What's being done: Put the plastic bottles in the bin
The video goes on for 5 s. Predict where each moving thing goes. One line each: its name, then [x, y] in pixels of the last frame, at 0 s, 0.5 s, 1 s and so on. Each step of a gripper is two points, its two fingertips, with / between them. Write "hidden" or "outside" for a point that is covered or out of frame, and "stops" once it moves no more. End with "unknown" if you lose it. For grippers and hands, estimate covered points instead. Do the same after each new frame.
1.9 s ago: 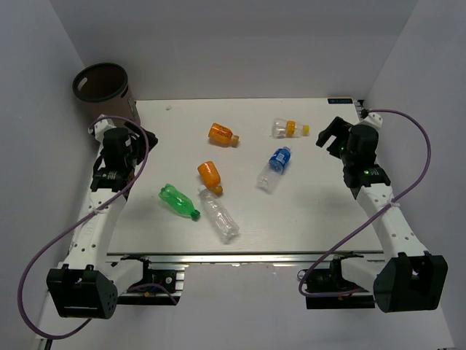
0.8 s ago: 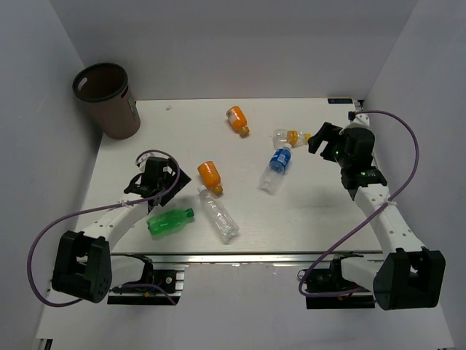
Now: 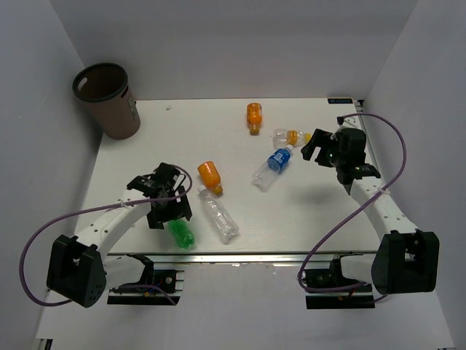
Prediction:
green plastic bottle: [179, 229] [172, 178] [151, 92] [105, 77] hidden hidden [106, 94] hidden hidden hidden hidden
small orange bottle: [210, 177] [210, 177] [210, 177] [210, 177] [210, 177] [209, 177] [209, 176] [146, 117] [106, 79] hidden hidden
small orange bottle: [254, 118] [261, 119] [267, 120] [274, 122] [279, 125] stops
robot's left gripper: [164, 227]/[187, 219] [174, 225]/[186, 220] [143, 97]/[156, 84] [75, 68]/[84, 53] [107, 88]/[123, 70] [189, 171]/[210, 163] [200, 178]/[216, 173] [168, 109]/[183, 98] [78, 70]/[89, 52] [91, 85]/[105, 65] [168, 145]/[188, 133]
robot's right gripper: [303, 149]/[323, 154] [303, 150]/[324, 155] [301, 147]/[322, 148] [297, 149]/[318, 148] [295, 151]/[314, 151] [294, 153]/[313, 153] [294, 154]/[313, 154] [291, 154]/[310, 154] [292, 152]/[310, 151] [280, 159]/[298, 153] [227, 207]/[241, 191]

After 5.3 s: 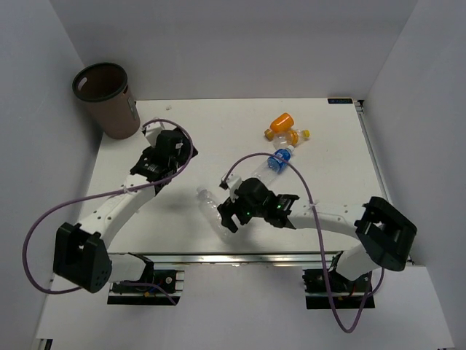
large clear bottle: [218, 214] [215, 204] [209, 181] [177, 143] [97, 75] [89, 77] [103, 97] hidden [108, 98] stops
clear bottle with blue label: [272, 168] [272, 168] [272, 168] [272, 168] [272, 168] [272, 167] [272, 166] [269, 161] [269, 159] [268, 158] [250, 158]
robot's left gripper: [170, 160]/[189, 147] [168, 167]/[188, 154] [193, 173]/[211, 162] [171, 123]/[183, 115] [61, 75]/[68, 59] [58, 82]/[63, 57] [62, 81]/[69, 56] [97, 67]/[118, 48] [152, 136]/[171, 125] [159, 139]/[177, 129] [180, 139]/[198, 132]
robot's right gripper: [221, 223]/[235, 207] [222, 226]/[231, 217] [208, 203]/[219, 193] [213, 191]/[231, 178] [259, 171]/[281, 169] [265, 174]/[287, 175] [263, 177]/[284, 179] [260, 170]/[280, 177] [255, 160]/[276, 155] [270, 174]/[286, 162] [265, 179]/[276, 171]

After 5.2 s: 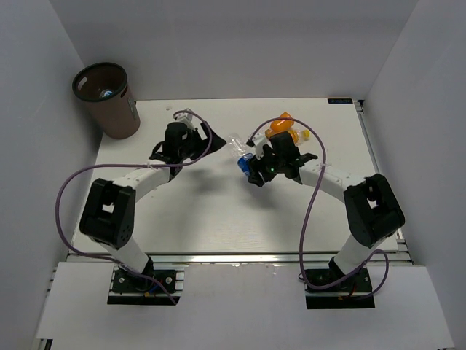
clear bottle with blue label: [243, 158] [233, 158] [177, 98] [124, 68] [102, 70] [91, 68] [92, 74] stops
robot's left gripper: [207, 148]/[224, 141] [227, 141]/[238, 135] [181, 86]/[195, 78] [77, 39]/[90, 22] [68, 58]/[79, 44] [54, 47]/[66, 31] [52, 51]/[64, 35] [65, 70]/[82, 53] [83, 62]/[106, 47] [166, 111]/[188, 103] [176, 131]/[197, 124]
robot's right gripper: [249, 180]/[258, 171] [238, 179]/[246, 169] [246, 158]/[263, 145] [268, 152]/[288, 144] [270, 152]/[289, 144] [269, 153]/[289, 145] [271, 154]/[290, 146] [272, 155]/[291, 147] [286, 140]/[308, 142] [287, 132]/[305, 142] [286, 130]/[301, 142]

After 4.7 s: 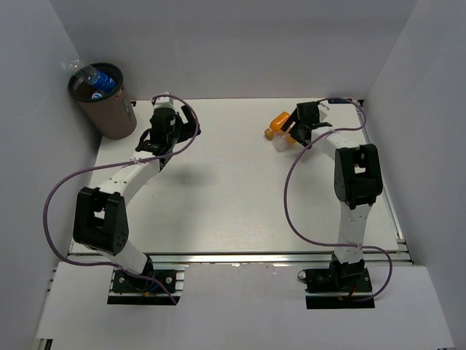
small orange bottle: [279, 125] [278, 124] [282, 128] [286, 132] [287, 137] [287, 138] [286, 135] [285, 132] [284, 131] [286, 135] [287, 142]
clear bottle with yellow cap: [290, 139] [290, 139] [295, 142] [287, 152] [263, 163] [256, 165] [194, 123] [88, 60] [99, 80] [111, 89] [111, 91]
robot's left gripper: [176, 130]/[197, 123] [178, 133]/[198, 126] [182, 136]/[202, 130] [224, 143]/[241, 141] [249, 151]/[261, 149] [252, 149]/[257, 148] [181, 94]/[189, 91] [53, 47]/[61, 39] [72, 75]/[86, 61] [69, 70]/[88, 53] [133, 120]/[152, 106]
robot's right gripper: [286, 130]/[302, 142] [287, 131]/[301, 143] [290, 137]/[302, 147] [276, 156]/[288, 156] [253, 171]/[258, 164] [252, 170]/[258, 160] [265, 149]/[271, 140] [271, 148]/[278, 138] [272, 148]/[281, 138] [281, 139]/[298, 141] [281, 131]/[297, 143]

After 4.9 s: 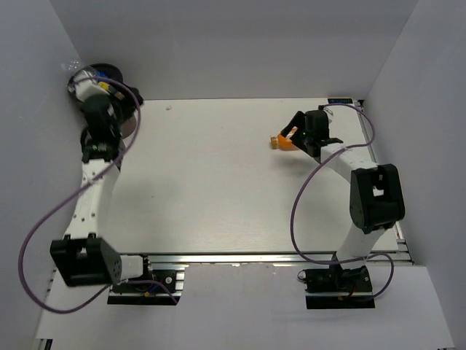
small orange bottle: [288, 142] [287, 139] [279, 144] [256, 147] [250, 147] [248, 149] [247, 150] [245, 149] [129, 90] [86, 80] [78, 85]
robot's left gripper: [114, 105]/[133, 89] [154, 134]/[171, 123] [158, 134]/[175, 124] [208, 143]/[224, 138] [238, 151]/[251, 147] [237, 149]/[249, 146] [234, 146]/[247, 143] [239, 144]/[249, 141] [123, 85]/[137, 75] [52, 68]/[64, 53] [58, 87]/[68, 72]
robot's right gripper: [283, 132]/[299, 143] [284, 126]/[298, 140] [274, 136]/[287, 146] [246, 147]/[257, 144] [239, 152]/[246, 143] [237, 154]/[244, 144] [236, 157]/[242, 146] [233, 157]/[241, 143] [258, 136]/[271, 127] [265, 148]/[278, 139] [267, 150]/[280, 142]

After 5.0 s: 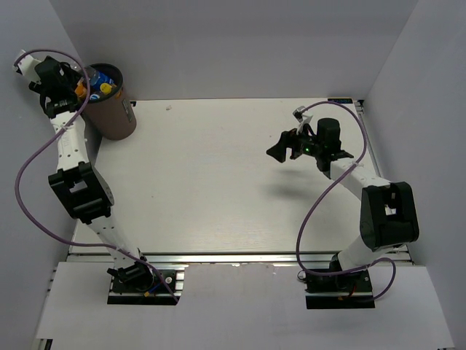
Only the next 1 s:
small orange bottle: [78, 86] [89, 82] [88, 83]
clear bottle with yellow cap: [111, 92] [119, 85] [119, 85]
robot's left gripper: [58, 86]/[67, 71] [74, 87]/[90, 69] [71, 80]/[88, 62]

